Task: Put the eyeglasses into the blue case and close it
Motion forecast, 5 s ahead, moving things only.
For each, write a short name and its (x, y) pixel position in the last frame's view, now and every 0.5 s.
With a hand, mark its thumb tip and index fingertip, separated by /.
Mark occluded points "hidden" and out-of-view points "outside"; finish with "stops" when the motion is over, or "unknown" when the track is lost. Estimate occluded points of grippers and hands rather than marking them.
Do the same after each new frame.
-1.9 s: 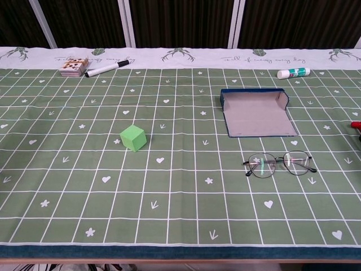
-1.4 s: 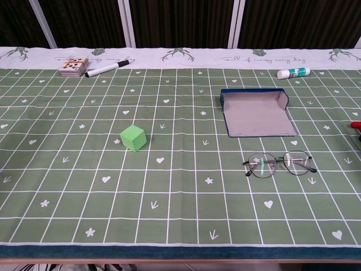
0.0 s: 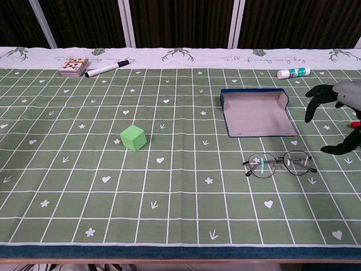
black-rimmed eyeglasses: (280, 164) (280, 164) (280, 164) (280, 164) (279, 163) (276, 161) (271, 143) (267, 105) (263, 99) (259, 103) (253, 105)
five-fingered robot hand: (322, 150)/(307, 121) (297, 161)/(287, 140) (286, 164)/(278, 147) (278, 163)/(275, 151) (276, 161)/(275, 154) (274, 157)/(276, 154) (270, 139)/(272, 136) (267, 102)/(268, 99) (262, 96)/(264, 94) (257, 99)/(259, 97) (252, 102)/(254, 100)

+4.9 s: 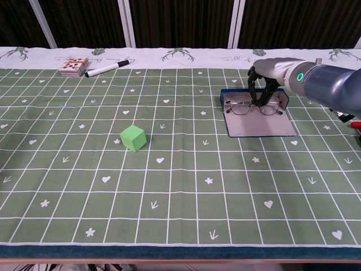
five-fingered robot hand: (253, 102)/(254, 100) (249, 101)/(250, 99) (251, 102)/(249, 97) (256, 103)/(247, 86) (266, 114)/(251, 85) (276, 132)/(260, 97) (270, 132)/(254, 101) (266, 131)/(250, 104) (263, 130)/(248, 104) (262, 126)/(249, 102) (264, 121)/(252, 100)

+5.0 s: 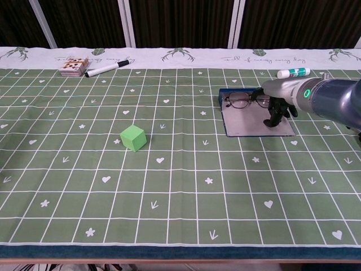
five-fingered robot hand: (264, 121)/(252, 100) (264, 118)/(252, 97) (271, 126)/(252, 81) (271, 131)/(257, 91) (264, 138)/(251, 101) (261, 136)/(251, 106) (261, 137)/(251, 108) (263, 137)/(253, 109) (265, 137)/(255, 110) (265, 137)/(255, 111) (262, 134)/(254, 112)

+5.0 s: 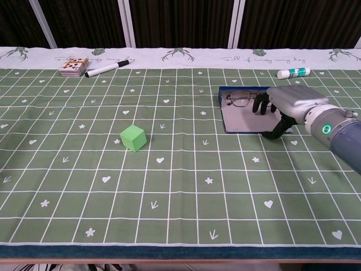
black-rimmed eyeglasses: (253, 98) (252, 94) (251, 88) (250, 87) (250, 87) (247, 87) (247, 87) (247, 87) (247, 96) (248, 109) (254, 116)
blue folding glasses case: (255, 110) (253, 102) (252, 93) (251, 91) (251, 91) (249, 91) (249, 91) (249, 91) (250, 99) (252, 111) (258, 118)
five-fingered robot hand: (262, 134)/(254, 112) (261, 123)/(253, 105) (258, 106)/(251, 90) (259, 94)/(254, 80) (261, 105)/(257, 90) (258, 104)/(256, 93) (258, 102)/(254, 93) (256, 102)/(254, 95) (258, 106)/(257, 100) (264, 113)/(264, 108) (275, 112)/(275, 107)

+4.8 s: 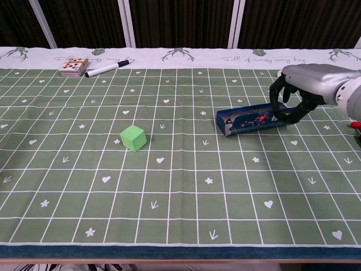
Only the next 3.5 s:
black-rimmed eyeglasses: (253, 117) (256, 116) (256, 112) (255, 107) hidden hidden hidden hidden
blue folding glasses case: (256, 118) (260, 117) (259, 112) (258, 106) stops
five-fingered robot hand: (276, 115)/(276, 110) (274, 108)/(273, 102) (270, 104)/(270, 98) (267, 97)/(267, 91) (266, 93)/(267, 88) (265, 91)/(261, 82) (262, 89)/(255, 59) (296, 86)/(286, 35)

